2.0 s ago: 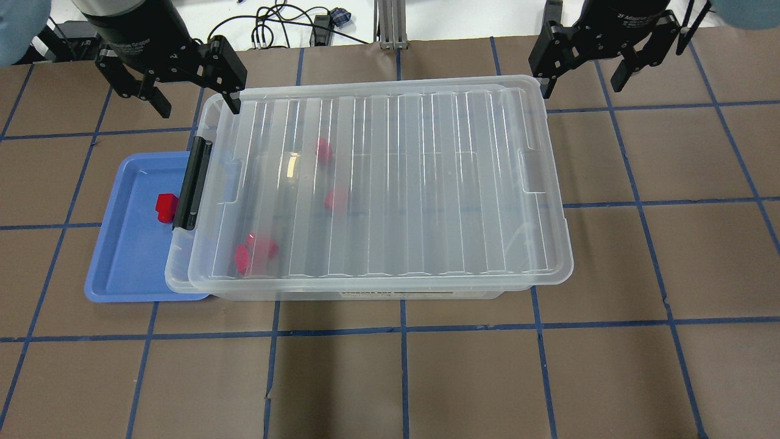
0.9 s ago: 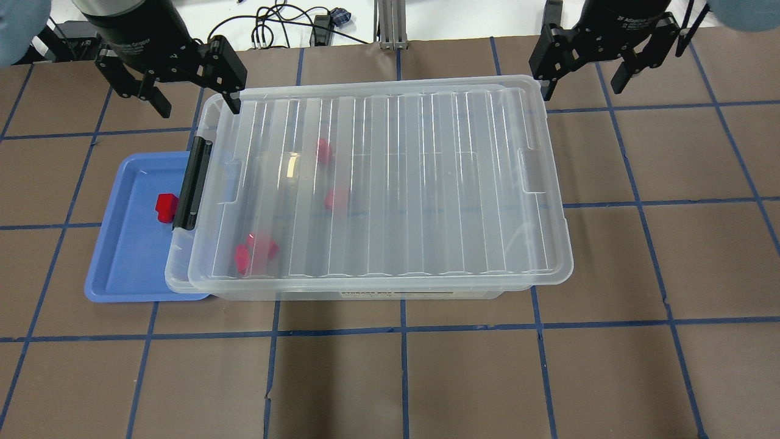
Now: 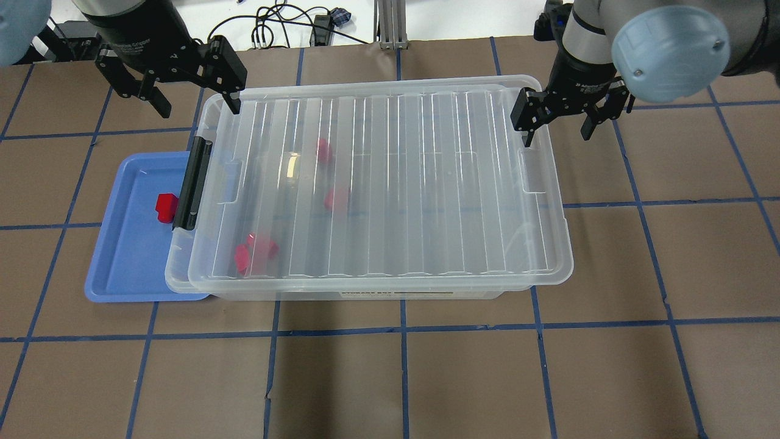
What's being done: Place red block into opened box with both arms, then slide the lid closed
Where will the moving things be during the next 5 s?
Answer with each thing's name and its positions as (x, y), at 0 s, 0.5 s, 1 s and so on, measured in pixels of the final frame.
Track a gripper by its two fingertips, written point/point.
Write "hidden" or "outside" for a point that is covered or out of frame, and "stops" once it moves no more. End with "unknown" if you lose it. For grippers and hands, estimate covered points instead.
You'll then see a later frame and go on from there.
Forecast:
clear plastic lid: (380, 185) (380, 185) (380, 185) (393, 184) (423, 182) (450, 181) (475, 178) (485, 178) (492, 178) stops
robot's left gripper: (171, 113)/(235, 109) (171, 113)/(235, 109) (169, 108)/(233, 104) (163, 119)/(227, 115) (140, 110)/(203, 104) (88, 120)/(144, 118) (81, 153)/(127, 153) (114, 177)/(151, 179) (140, 196)/(175, 196) (149, 207)/(182, 204) (152, 200)/(166, 199)
robot's right gripper: (528, 141)/(582, 136) (530, 157)/(582, 151) (536, 161)/(588, 154) (552, 154)/(605, 148) (579, 154)/(633, 150) (611, 154)/(667, 151) (632, 154)/(690, 153) (641, 153)/(699, 153) (648, 150)/(708, 150) (620, 111)/(680, 114) (576, 86)/(640, 84)

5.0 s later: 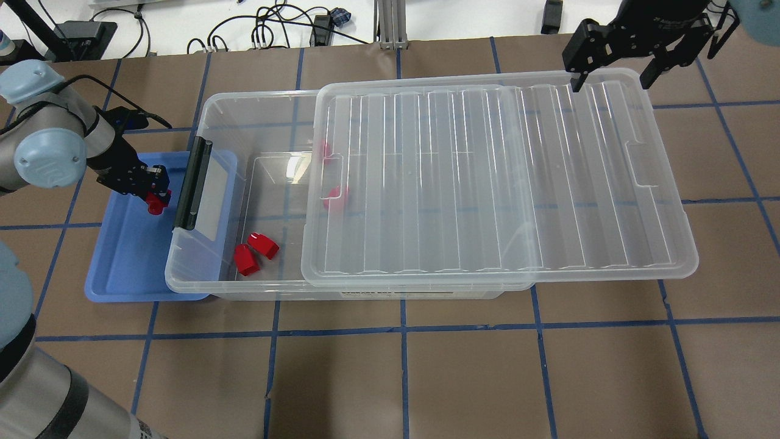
red block: (156, 201) (154, 172) (196, 146) (236, 155) (260, 178) (277, 196) stops
robot's left gripper: (152, 200)/(166, 199) (120, 156)/(137, 156) (184, 134)/(203, 133) (230, 156)/(249, 156) (255, 179)/(272, 178) (271, 194)/(286, 193) (249, 181)/(288, 179) (219, 133)/(269, 130) (182, 105)/(241, 102) (159, 102)/(222, 102) (174, 113)/(235, 109)
robot's right gripper: (576, 86)/(640, 84) (561, 88)/(626, 86) (562, 91)/(628, 89) (563, 92)/(628, 90) (564, 92)/(629, 90) (568, 90)/(633, 88) (633, 85)/(698, 84) (725, 108)/outside (711, 168)/(766, 164) (685, 189)/(738, 188) (660, 185)/(713, 184)

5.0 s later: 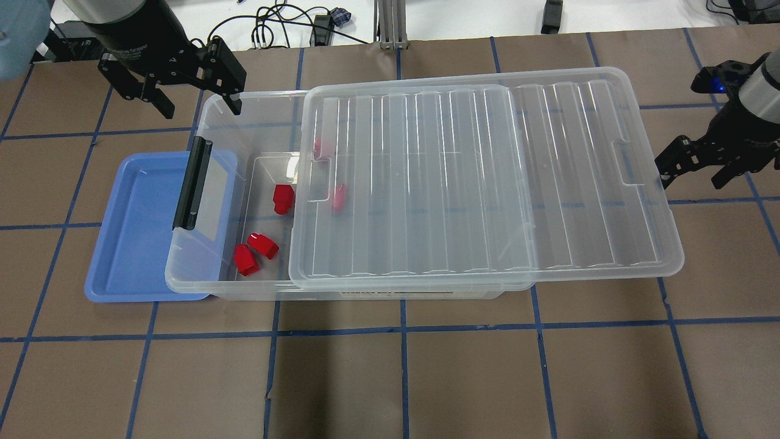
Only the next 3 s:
clear plastic lid: (479, 178) (444, 180) (411, 183) (390, 184) (378, 185) stops
robot's left gripper: (174, 113)/(235, 109) (176, 127)/(238, 124) (175, 135)/(236, 133) (170, 136)/(231, 134) stops
robot's right gripper: (660, 185)/(713, 184) (624, 180)/(676, 181) (590, 176)/(642, 175) (564, 179)/(616, 176) (555, 168)/(607, 162) (555, 119)/(615, 111) (542, 109)/(607, 104)

